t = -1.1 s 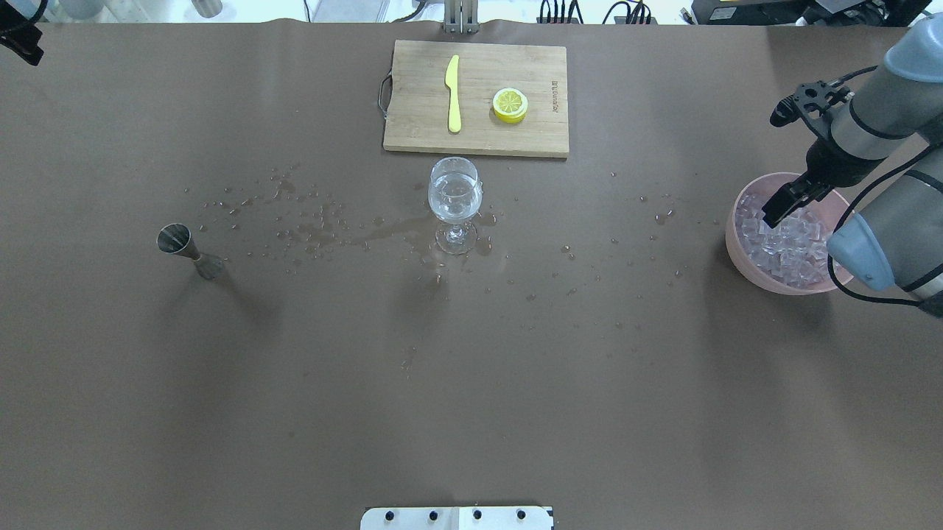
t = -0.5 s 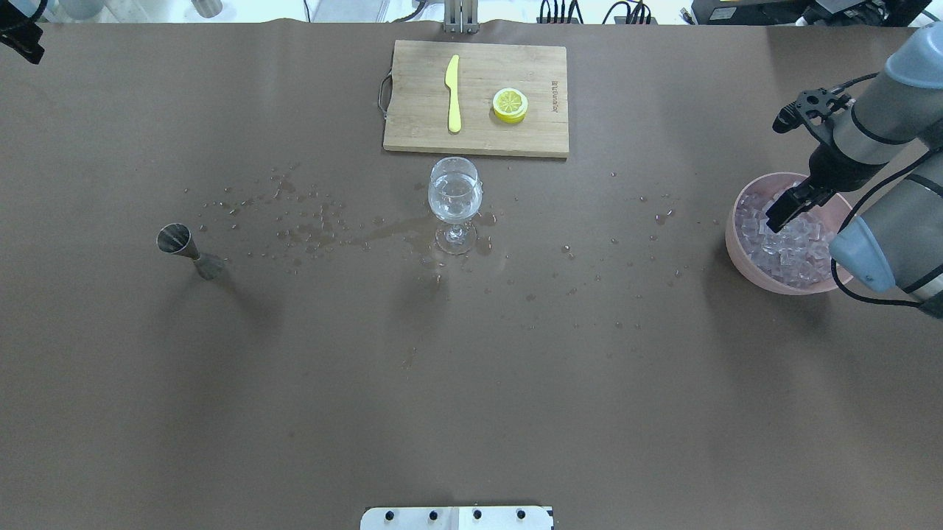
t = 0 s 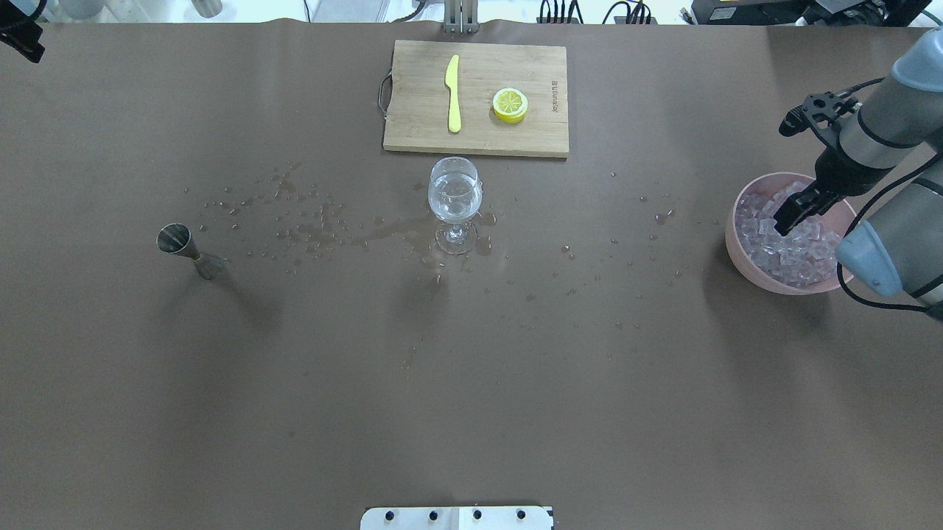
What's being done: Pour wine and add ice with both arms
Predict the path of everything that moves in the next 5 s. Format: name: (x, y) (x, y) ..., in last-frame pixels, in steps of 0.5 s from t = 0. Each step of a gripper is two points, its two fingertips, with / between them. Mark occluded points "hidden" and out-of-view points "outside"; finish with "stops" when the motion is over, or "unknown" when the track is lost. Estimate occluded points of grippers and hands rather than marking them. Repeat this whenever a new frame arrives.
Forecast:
clear ice cube: (785, 236) (789, 235) (790, 225) (773, 191) (705, 147) (606, 135) (499, 140) (467, 147) (459, 173) (455, 193) (455, 193)
robot's left gripper: outside/(39, 57) outside/(38, 56) outside/(38, 55) outside/(21, 60) outside outside outside outside outside outside outside
robot's right gripper: (785, 226)/(826, 205) (790, 228)/(819, 215) (793, 224)/(806, 218) (778, 187)/(791, 183) (697, 134)/(712, 133) (588, 125)/(604, 125) (493, 131)/(509, 131) (460, 143)/(476, 144) (447, 149)/(483, 149) (473, 127)/(533, 133) (675, 96)/(734, 103)

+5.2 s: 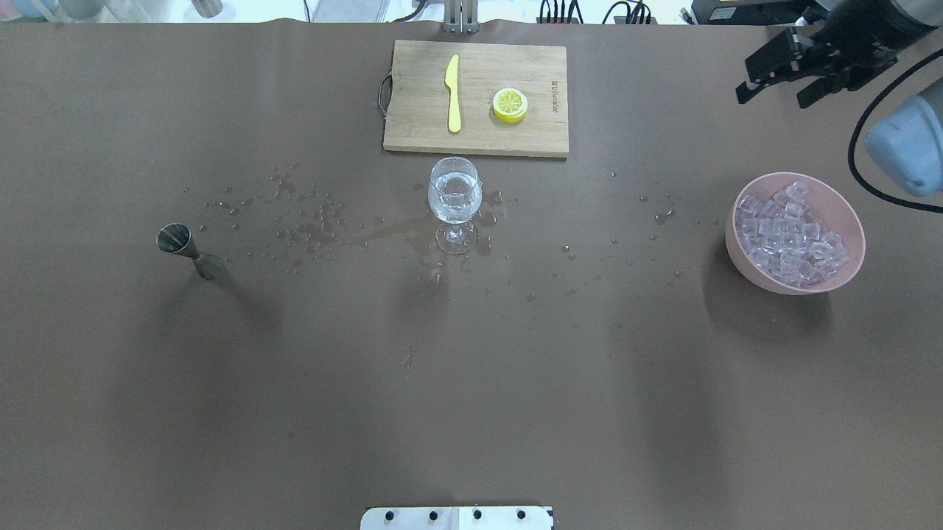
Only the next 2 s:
robot's right gripper: (737, 99)/(797, 102) (908, 108)/outside outside outside outside

